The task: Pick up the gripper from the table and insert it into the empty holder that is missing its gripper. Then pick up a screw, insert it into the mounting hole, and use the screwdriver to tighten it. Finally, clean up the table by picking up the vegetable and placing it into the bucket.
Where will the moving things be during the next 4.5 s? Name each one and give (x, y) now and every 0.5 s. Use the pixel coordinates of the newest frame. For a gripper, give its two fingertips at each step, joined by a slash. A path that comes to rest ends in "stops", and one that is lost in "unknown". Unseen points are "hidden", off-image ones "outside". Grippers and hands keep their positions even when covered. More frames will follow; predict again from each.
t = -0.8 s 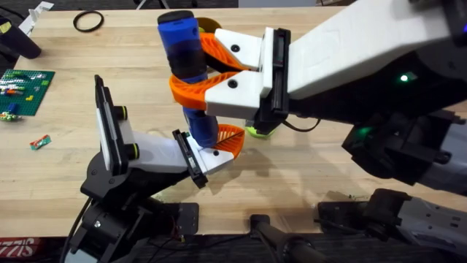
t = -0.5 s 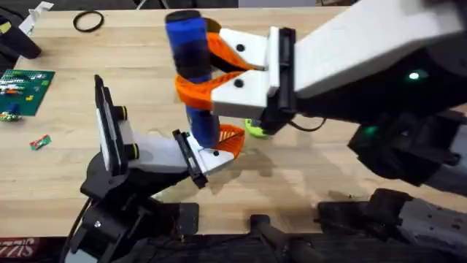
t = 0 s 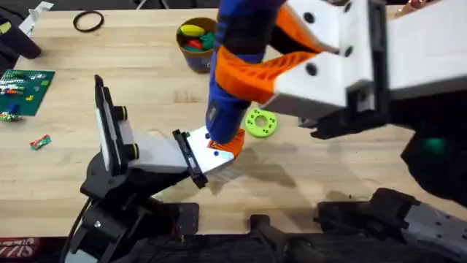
blue electric screwdriver: (238, 57) (217, 50) (209, 52) (204, 57) (201, 60) (201, 62) (201, 64) (202, 66) (203, 61) (204, 51)
right gripper: (218, 58)/(244, 4) (196, 54)/(216, 9) (188, 58)/(206, 15) (185, 64)/(200, 23) (183, 68)/(197, 27) (183, 70)/(196, 29) (183, 72)/(196, 31) (184, 74)/(197, 34) (184, 70)/(198, 29) (183, 62)/(201, 20)

